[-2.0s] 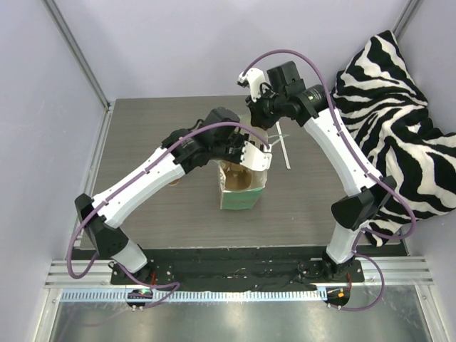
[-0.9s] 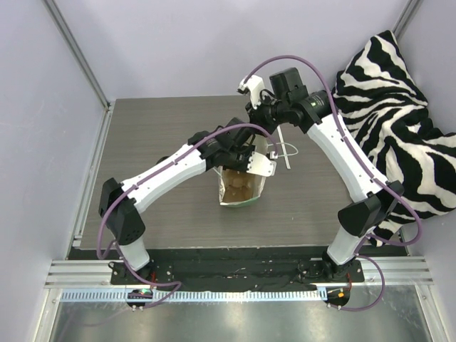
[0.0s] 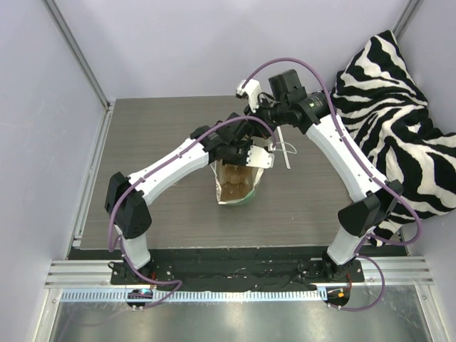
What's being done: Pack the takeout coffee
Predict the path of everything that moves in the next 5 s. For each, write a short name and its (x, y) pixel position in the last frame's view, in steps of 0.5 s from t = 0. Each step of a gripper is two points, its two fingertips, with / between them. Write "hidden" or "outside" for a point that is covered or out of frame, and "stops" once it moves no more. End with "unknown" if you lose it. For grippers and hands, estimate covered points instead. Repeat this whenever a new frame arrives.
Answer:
green paper bag: (240, 169) (242, 167) (242, 166) (246, 160) (247, 162) (247, 162) (248, 163) (248, 163) (249, 162) stops
brown pulp cup carrier: (236, 182) (236, 177) (238, 172) (241, 168) (243, 169) (243, 169) (243, 170) (244, 170) (244, 169) stops
coffee cup with black lid: (169, 171) (169, 171) (169, 171) (169, 171) (169, 171) (169, 171) (169, 171) (169, 171) (190, 150) (212, 127) (239, 121)
robot's left gripper: (238, 155)/(237, 158) (239, 143)/(237, 159) (244, 132)/(244, 150) (199, 65)/(218, 86) (154, 145)/(177, 150) (155, 165)/(176, 167) (157, 162)/(178, 163) (159, 164)/(177, 166) (160, 164)/(176, 166) (159, 87)/(178, 95) (226, 108)/(238, 131)
robot's right gripper: (248, 133)/(248, 133) (252, 130)/(253, 130) (254, 131)/(254, 130) (258, 126)/(258, 126) (259, 128)/(259, 128) (259, 129)/(260, 129) (260, 129)/(260, 129) (260, 129)/(260, 129) (260, 128)/(260, 128) (260, 127)/(260, 127) (257, 124)/(257, 124)

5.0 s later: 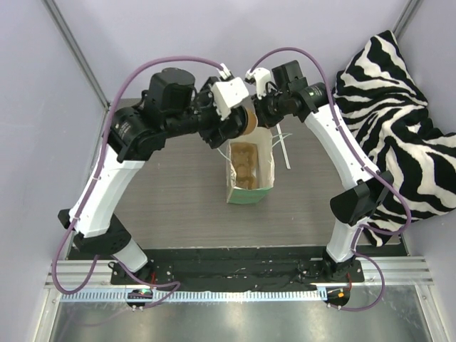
green paper bag: (251, 159) (251, 162) (245, 172) (241, 173) (239, 174) (237, 172) (235, 172) stops
brown pulp cup carrier: (244, 166) (246, 177) (239, 186) (237, 190) (236, 190) (232, 186) (229, 186) stops
robot's left gripper: (226, 108)/(238, 131) (237, 133)/(242, 156) (240, 141)/(241, 162) (236, 151)/(235, 172) (236, 154)/(233, 174) (234, 157)/(230, 177) (233, 158)/(228, 177) (233, 156)/(228, 175) stops
robot's right gripper: (257, 124)/(257, 124) (253, 127)/(253, 127) (250, 135)/(250, 134) (248, 139)/(248, 139) (248, 140)/(248, 139) (250, 137)/(251, 137) (250, 137)/(251, 137) (249, 139)/(249, 139) (252, 138)/(252, 138) stops

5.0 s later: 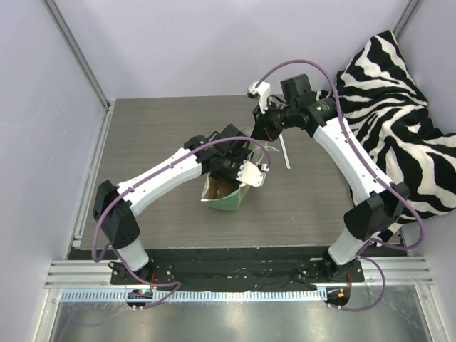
brown pulp cup carrier: (225, 185) (227, 183) (229, 182) (230, 184) (232, 184) hidden hidden hidden (227, 178) hidden (228, 176)
robot's left gripper: (232, 155)/(225, 173) (235, 155)/(229, 173) (237, 155)/(231, 172) (236, 156)/(231, 174) (237, 157)/(233, 175) (236, 157)/(231, 173) (235, 154)/(231, 173) (234, 154)/(230, 177) (234, 147)/(231, 172) (235, 143)/(232, 170) (239, 138)/(236, 167)

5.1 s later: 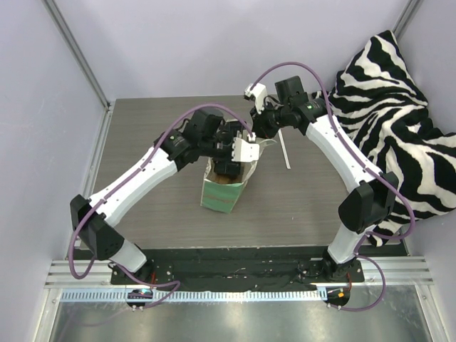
white wrapped straw: (283, 145) (283, 145) (283, 145) (283, 145) (283, 145) (283, 145) (283, 145) (269, 121) (255, 96) (240, 70) (225, 85)
robot's left gripper: (240, 136)/(238, 165) (236, 97)/(247, 128) (204, 64)/(228, 85) (179, 75)/(205, 85) (152, 101)/(176, 98) (155, 122)/(178, 120) (155, 124)/(178, 122) (146, 88)/(171, 87) (156, 38)/(179, 41) (190, 21)/(197, 22) (211, 40)/(217, 41)
robot's right gripper: (252, 134)/(252, 134) (252, 135)/(253, 133) (245, 130)/(254, 119) (248, 95)/(264, 83) (289, 115)/(302, 112) (282, 135)/(291, 133) (280, 137)/(287, 135) (287, 133)/(288, 133) (304, 42)/(304, 41) (242, 58)/(242, 58) (222, 76)/(222, 76)

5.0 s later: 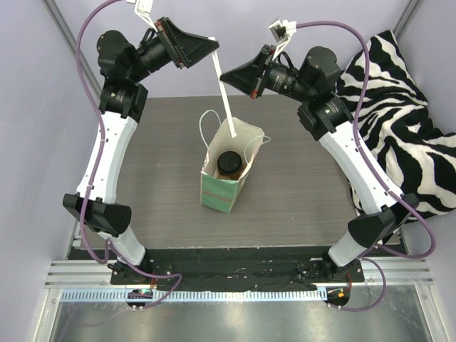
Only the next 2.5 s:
white wrapped straw: (223, 87) (220, 86) (224, 128) (230, 145) (237, 161) (240, 167)
robot's left gripper: (211, 40)/(217, 42) (219, 48)/(220, 48) (237, 93)/(237, 93) (233, 131)/(233, 131) (222, 122)/(236, 130) (176, 60)/(199, 66)
robot's right gripper: (222, 76)/(222, 76) (219, 82)/(230, 72) (234, 77)/(256, 63) (241, 83)/(264, 68) (244, 82)/(269, 68) (282, 58)/(308, 58)

